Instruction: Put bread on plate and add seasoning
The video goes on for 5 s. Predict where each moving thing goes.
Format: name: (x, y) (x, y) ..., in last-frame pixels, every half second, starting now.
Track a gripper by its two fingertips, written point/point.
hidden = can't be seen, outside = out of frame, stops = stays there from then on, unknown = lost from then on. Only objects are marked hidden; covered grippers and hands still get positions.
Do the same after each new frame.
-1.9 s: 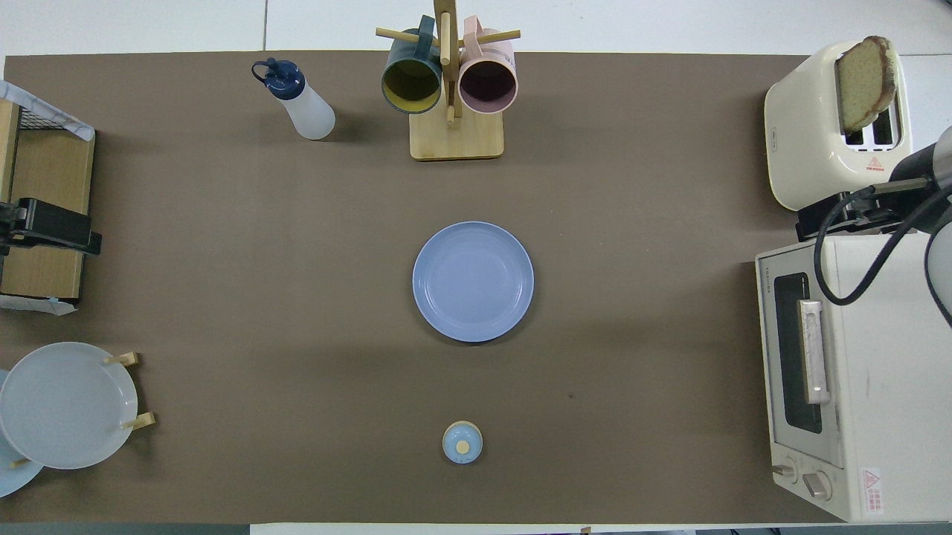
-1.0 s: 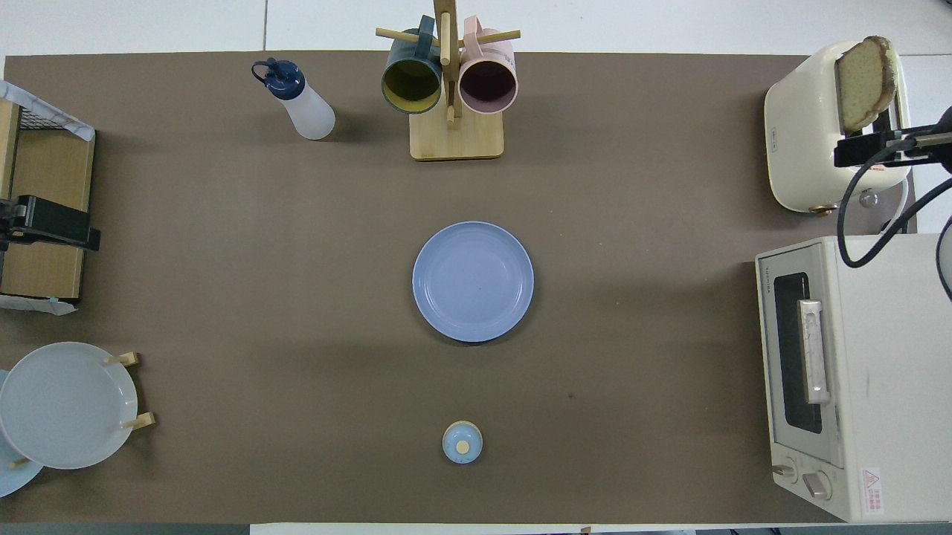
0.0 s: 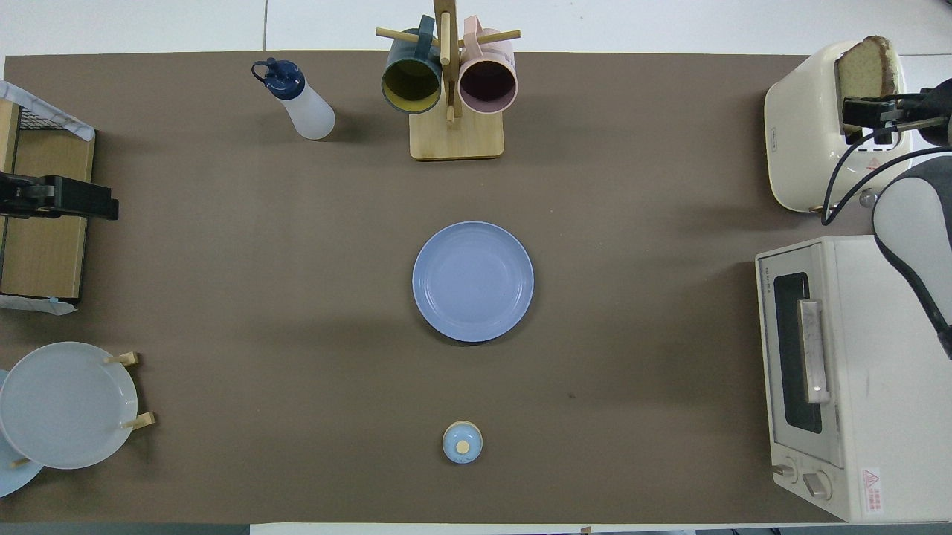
slice of bread: (866, 86) (864, 85) (861, 81) (812, 105) (647, 189) (492, 268) (458, 283) (460, 273) (463, 272) (478, 278) (486, 281)
small blue nozzle cap with strap: (262, 67) (262, 67) (262, 67) (262, 67) (262, 67) (262, 67) (262, 67) (262, 67) (262, 67) (253, 61) (247, 43)
robot's left gripper: (180, 204)/(104, 206) (279, 216)/(215, 212) (342, 222)/(285, 218) (339, 176)/(285, 176) (338, 142)/(285, 145) (332, 108)/(278, 113) (317, 93)/(263, 99) (328, 104)/(274, 108) (330, 101)/(280, 105) (311, 94)/(284, 97) (304, 90)/(280, 93)
robot's right gripper: (909, 93)/(842, 98) (875, 88)/(860, 90) (895, 79)/(889, 81) (815, 102)/(809, 106) (621, 190)/(615, 192) (491, 267)/(485, 268) (462, 282)/(457, 282) (465, 269)/(460, 270) (468, 269)/(463, 270) (493, 278)/(488, 279) (510, 282)/(500, 282)

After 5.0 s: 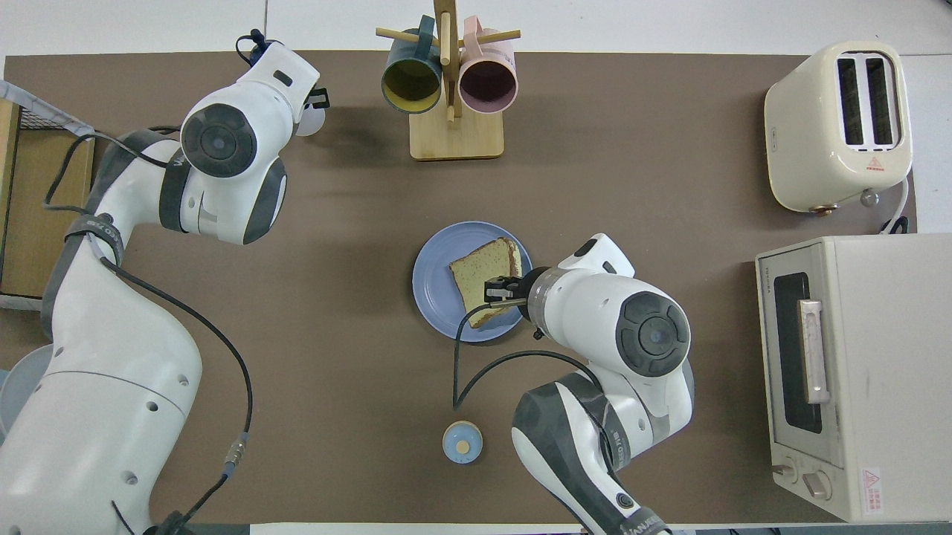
squeeze bottle with blue top: (290, 91) (253, 118) (274, 206) (327, 296) (356, 345) (366, 353) stops
small blue nozzle cap with strap: (247, 42) (248, 47) (296, 146) (361, 256) (394, 311) (401, 324) (399, 319) (399, 319) stops
robot's left gripper: (303, 89)/(279, 92) (264, 118)/(237, 105) (264, 222)/(246, 196) (326, 324)/(317, 295) (346, 367)/(340, 336) (356, 371)/(350, 340) stops
robot's right gripper: (511, 282)/(499, 283) (537, 274)/(483, 273) (531, 289)/(470, 285) (523, 306)/(461, 303) (463, 319)/(417, 313) (426, 328)/(385, 323) (412, 324)/(406, 323) (407, 318)/(406, 317) (411, 305)/(406, 304) (418, 331)/(379, 324) (417, 331)/(388, 327)

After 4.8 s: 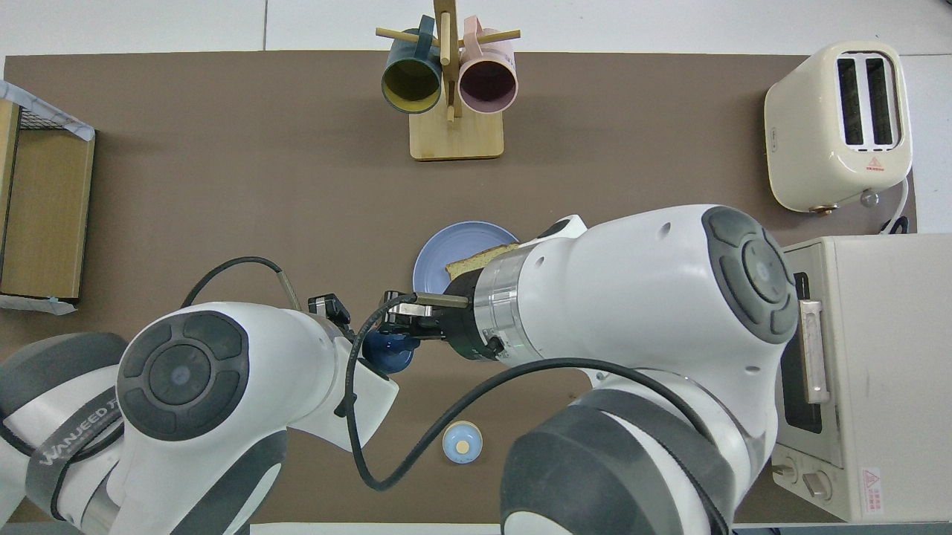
small blue nozzle cap with strap: (402, 327) (402, 326) (405, 315) (401, 305) (402, 308) (406, 317) (406, 317) (406, 317) (407, 317) (419, 293) (447, 241)
robot's left gripper: (357, 371)/(352, 340) (357, 371)/(352, 340) (361, 363)/(355, 332) (359, 355)/(352, 324) (358, 351)/(351, 320) (361, 365)/(355, 335) stops
robot's right gripper: (420, 329)/(386, 323) (412, 332)/(402, 330) (415, 318)/(409, 317) (409, 304)/(405, 302) (411, 292)/(408, 290) (423, 261)/(422, 261) (436, 308)/(404, 297) (436, 331)/(407, 326) (424, 338)/(414, 336) (428, 325)/(421, 323) (461, 276)/(457, 273)

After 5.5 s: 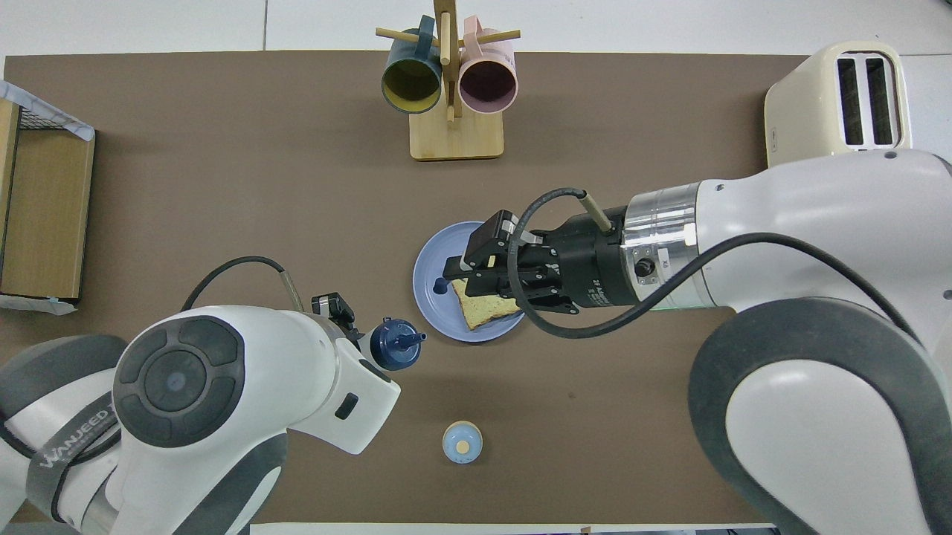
squeeze bottle with blue top: (373, 351) (372, 351) (360, 341) (343, 327) (324, 303) (318, 289) (320, 284) (311, 277) (304, 274) (313, 279) (372, 289)
small blue nozzle cap with strap: (445, 285) (404, 345) (403, 346) (403, 346) (403, 346) (403, 346) (403, 346) (403, 346) (403, 346) (403, 346) hidden
robot's left gripper: (362, 369)/(356, 338) (361, 368)/(355, 337) (358, 366)/(352, 335) (333, 343)/(325, 313) (318, 321)/(308, 292) (305, 302)/(297, 272) (307, 299)/(299, 270) (308, 295)/(288, 271) (314, 295)/(291, 274) (306, 302)/(285, 279) (371, 302)/(363, 276)
robot's right gripper: (492, 292)/(450, 263) (591, 263)/(526, 255) (773, 246)/(701, 242) (853, 247)/(772, 245) (840, 248)/(761, 246) (859, 243)/(779, 239) (866, 248)/(785, 244) stops

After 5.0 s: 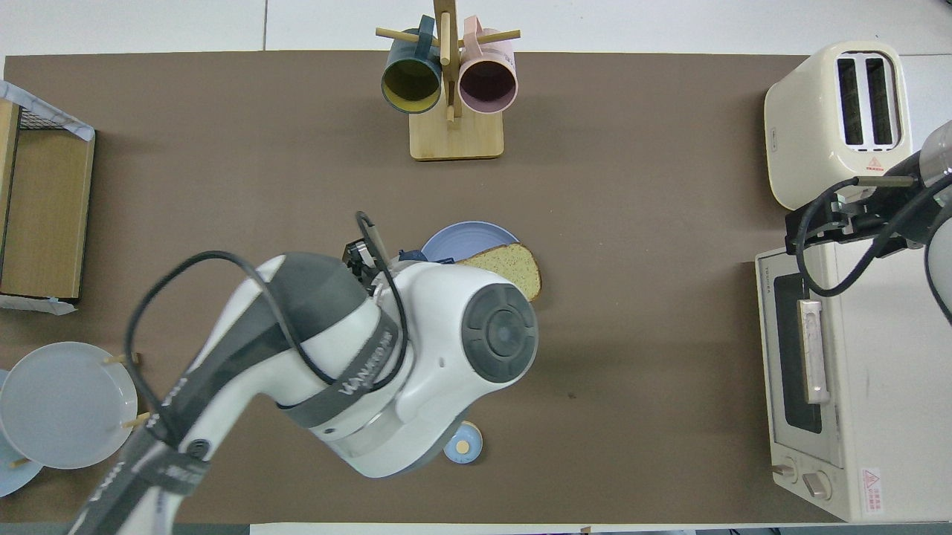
squeeze bottle with blue top: (372, 290) (379, 283) (377, 269) (409, 270) (401, 264) (401, 263) (394, 261) (372, 242) (341, 211) (301, 178) (289, 144)
robot's left gripper: (369, 302)/(360, 275) (368, 291)/(368, 266) (362, 268)/(368, 244) (395, 274)/(404, 251) (367, 260)/(374, 237) (362, 252)/(369, 229) (395, 280)/(404, 257) (348, 256)/(348, 232) (301, 227)/(282, 203) (298, 172)/(270, 158) (307, 115)/(279, 111)

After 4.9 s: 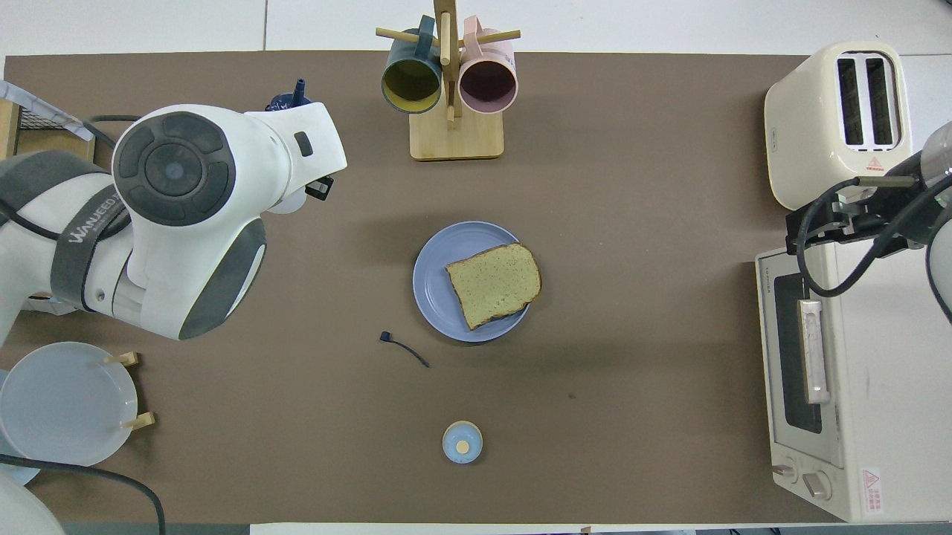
squeeze bottle with blue top: (287, 152) (297, 119) (290, 105) (288, 106) stops
robot's left gripper: (304, 122)/(275, 117) (314, 106)/(289, 103) (300, 102)/(275, 98) (304, 107)/(283, 103) (307, 110)/(276, 104) (308, 113)/(264, 105) (305, 136)/(252, 126) (299, 198)/(241, 185) (285, 260)/(207, 246) (87, 263)/outside (21, 270)/outside

